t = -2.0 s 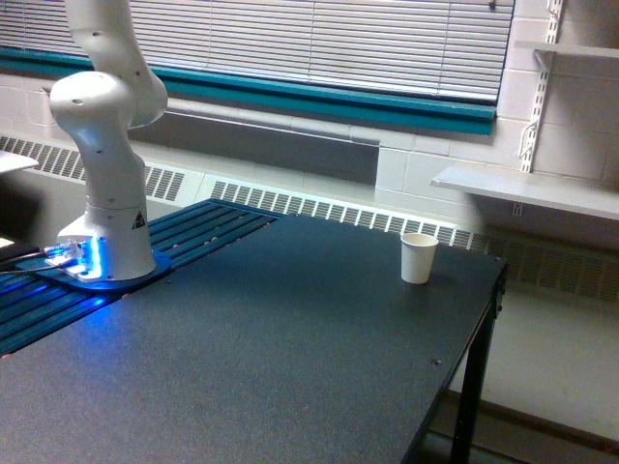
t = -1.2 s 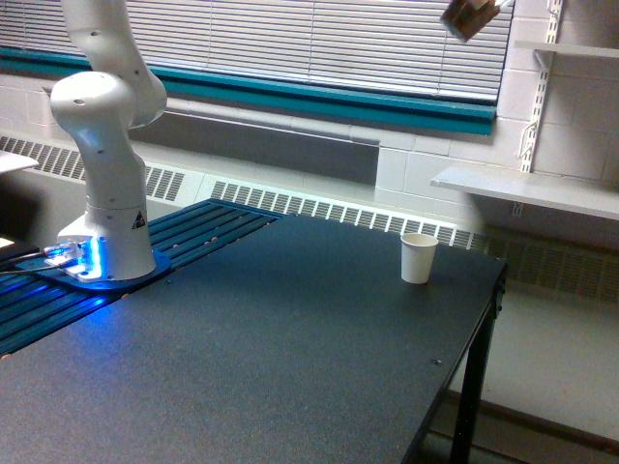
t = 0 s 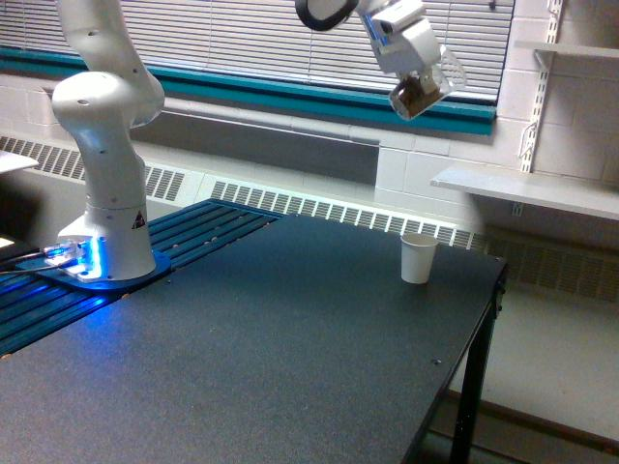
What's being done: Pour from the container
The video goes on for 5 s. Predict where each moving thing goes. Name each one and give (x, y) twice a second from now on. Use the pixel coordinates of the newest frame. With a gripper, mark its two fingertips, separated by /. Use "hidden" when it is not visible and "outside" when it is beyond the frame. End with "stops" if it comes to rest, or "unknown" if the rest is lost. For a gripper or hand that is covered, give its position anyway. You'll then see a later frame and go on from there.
clear glass container: (427, 84) (421, 115) (411, 138) (406, 158) (402, 171) (397, 175) (391, 179) (394, 185) (395, 189) (391, 191) (390, 193)
brown beans: (415, 99) (408, 129) (398, 152) (393, 168) (389, 182) (384, 185) (379, 189) (381, 194) (382, 198) stops
gripper: (424, 92)/(422, 92) (417, 124)/(415, 124) (406, 147)/(404, 147) (402, 163)/(400, 163) (398, 178)/(396, 178) (392, 181)/(391, 181) (385, 184)/(384, 183) (389, 190)/(387, 190) (390, 194)/(388, 194) (387, 195)/(385, 195) (384, 196)/(383, 195)

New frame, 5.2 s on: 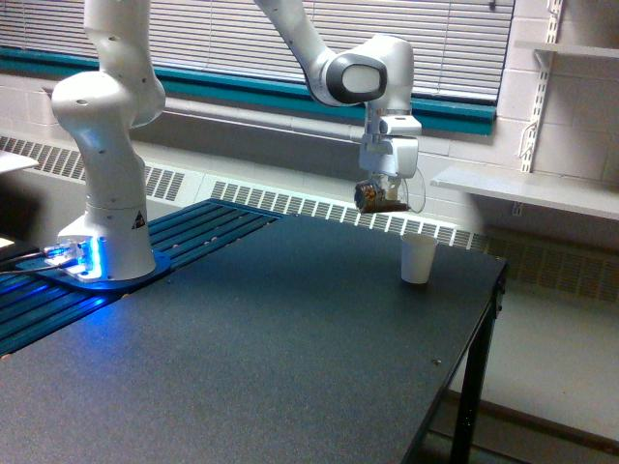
clear glass container: (390, 193) (391, 192) (393, 190) (394, 189) (394, 187) (394, 187) (393, 185) (394, 185) stops
brown beans: (378, 200) (381, 200) (383, 199) (386, 199) (388, 197) (388, 196) (388, 196) (389, 196) (390, 196) (393, 197) (399, 207)
gripper: (385, 197)/(383, 196) (387, 197)/(385, 197) (388, 195)/(386, 194) (388, 192)/(387, 192) (390, 190)/(388, 189) (389, 190)/(387, 190) (389, 188)/(387, 188) (390, 188)/(388, 187) stops

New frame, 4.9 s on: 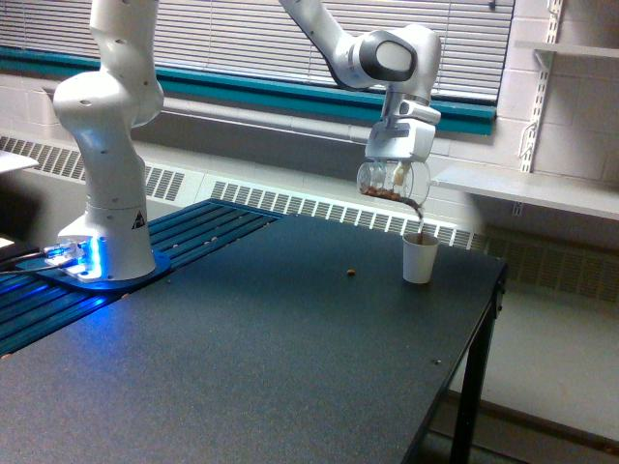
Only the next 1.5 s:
brown beans: (395, 197) (419, 246) stops

